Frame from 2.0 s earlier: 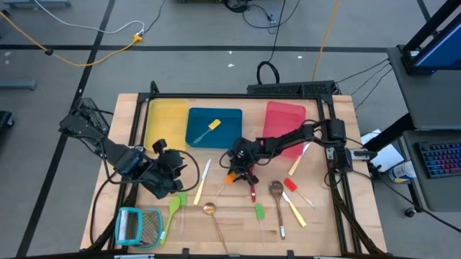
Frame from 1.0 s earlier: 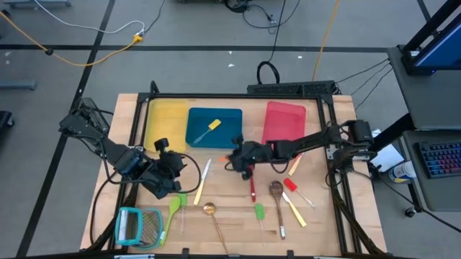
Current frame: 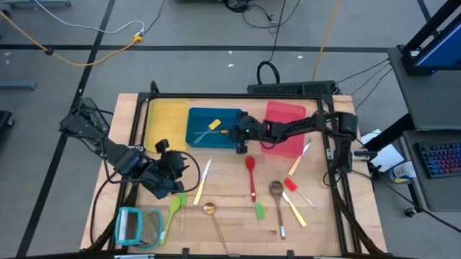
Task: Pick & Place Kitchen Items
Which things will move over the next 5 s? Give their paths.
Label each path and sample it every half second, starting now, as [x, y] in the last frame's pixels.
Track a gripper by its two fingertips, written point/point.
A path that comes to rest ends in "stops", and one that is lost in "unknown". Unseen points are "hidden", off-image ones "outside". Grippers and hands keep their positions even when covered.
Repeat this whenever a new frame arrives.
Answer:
robot's left gripper: [187, 159]/[190, 165] [187, 159]/[190, 166] [187, 161]/[190, 166] [186, 184]/[190, 187] [178, 196]/[184, 199] [176, 194]/[181, 196] [169, 199]/[174, 202] [174, 196]/[179, 199] [177, 193]/[189, 200] [173, 197]/[184, 202] [174, 201]/[179, 203]
robot's right gripper: [228, 131]/[228, 131] [227, 133]/[228, 130] [224, 137]/[224, 130] [221, 145]/[221, 137] [219, 146]/[219, 139] [223, 148]/[222, 141] [222, 151]/[222, 144] stops

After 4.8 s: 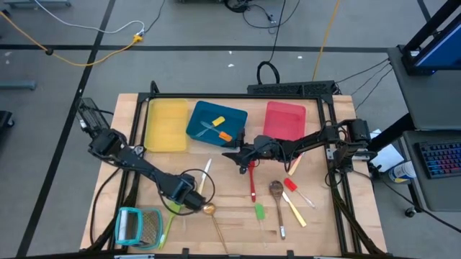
light green spatula with clear handle: [184, 212] hidden hidden hidden hidden hidden hidden [215, 133] stops
robot's left gripper: [173, 199]/[182, 203] [175, 199]/[177, 200] [184, 186]/[185, 186] [203, 149]/[204, 150] [223, 122]/[223, 124] [220, 117]/[220, 118] [225, 125]/[225, 128] [227, 126]/[228, 132] [222, 131]/[223, 137] [223, 148]/[224, 155] [214, 147]/[215, 153]
robot's right gripper: [222, 154]/[221, 146] [222, 154]/[221, 146] [222, 154]/[222, 146] [226, 156]/[225, 148] [242, 145]/[244, 138] [254, 157]/[256, 150] [256, 166]/[257, 159] [256, 166]/[258, 159] [257, 175]/[258, 167] [281, 185]/[284, 178] [292, 184]/[299, 176]

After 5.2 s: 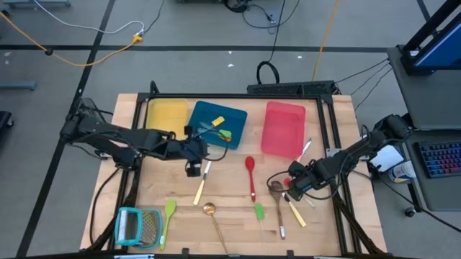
red spatula with clear handle: [299, 193] [299, 192] [299, 191] [298, 190] [297, 188] [287, 177] [270, 160] [253, 143] [233, 129] [232, 124] [235, 125]
robot's left gripper: [208, 145]/[208, 152] [202, 141]/[203, 148] [198, 139]/[199, 146] [198, 140]/[199, 146] [198, 140]/[199, 146] [198, 140]/[199, 146] [198, 143]/[199, 149] [196, 140]/[198, 146] [195, 136]/[197, 142] [194, 133]/[197, 139] [193, 128]/[196, 133]
robot's right gripper: [296, 186]/[303, 178] [291, 189]/[297, 181] [291, 187]/[296, 179] [291, 183]/[293, 181] [290, 184]/[290, 183] [277, 181]/[277, 180] [257, 159]/[258, 158] [238, 141]/[239, 140] [216, 125]/[216, 123] [220, 119]/[220, 118] [225, 122]/[226, 120]

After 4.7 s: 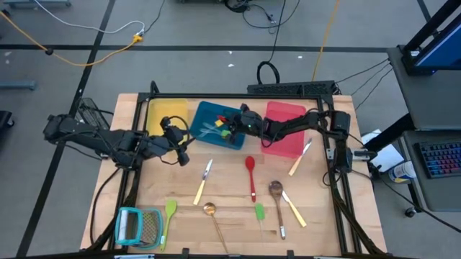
orange spatula with clear handle: [218, 132] [222, 133] [226, 134] stops
light green spatula with clear handle: [217, 132] [221, 133] [225, 134] [228, 135] stops
blue tray: [219, 125] [224, 126] [228, 128] [232, 129] stops
yellow spatula with clear handle: [212, 129] [216, 129] [221, 129] [225, 129] stops
robot's left gripper: [193, 131]/[196, 137] [192, 126]/[196, 131] [192, 125]/[196, 131] [192, 125]/[196, 131] [192, 126]/[195, 131] [192, 126]/[195, 131] [192, 126]/[195, 132] [192, 126]/[195, 132] [193, 125]/[196, 131] [196, 122]/[199, 128] [196, 122]/[199, 128]
robot's right gripper: [222, 120]/[223, 119] [225, 126]/[225, 125] [227, 131]/[228, 128] [224, 131]/[227, 125] [223, 144]/[224, 135] [232, 169]/[233, 160] [244, 187]/[245, 179] [249, 200]/[251, 192] [257, 206]/[259, 198] [264, 206]/[265, 199] [259, 210]/[259, 203]

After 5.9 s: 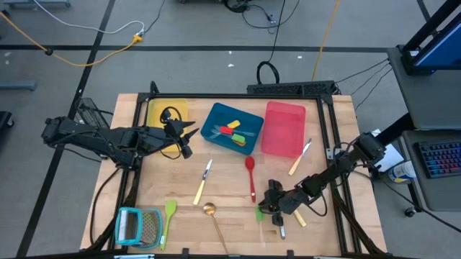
green spatula with clear handle: [261, 227] [260, 230] [259, 233] [259, 234] [259, 234] [259, 235] [255, 237] [243, 221] [236, 166] [233, 151] [230, 136]
robot's right gripper: [262, 210]/[261, 208] [261, 211]/[261, 211] [256, 213]/[256, 212] [265, 220]/[260, 211] [265, 225]/[255, 216] [263, 221]/[254, 213] [258, 215]/[257, 214] [252, 208]/[252, 208] [241, 161]/[241, 161] [252, 122]/[252, 122] [244, 124]/[244, 124]

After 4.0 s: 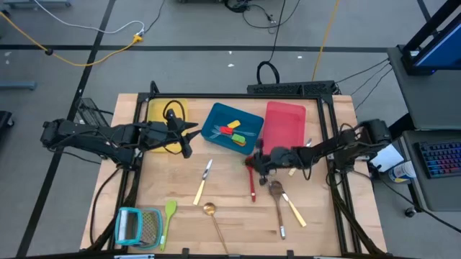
green spatula with clear handle: [236, 166] [233, 151] [230, 136] [228, 127] stops
robot's right gripper: [241, 161]/[241, 161] [252, 122]/[252, 122] [244, 124]/[244, 124] [245, 127]/[245, 126] [241, 127]/[243, 122] [232, 126]/[236, 119] [234, 141]/[237, 133] [242, 159]/[246, 152] [247, 174]/[250, 167] [249, 179]/[252, 172] [252, 175]/[256, 169]

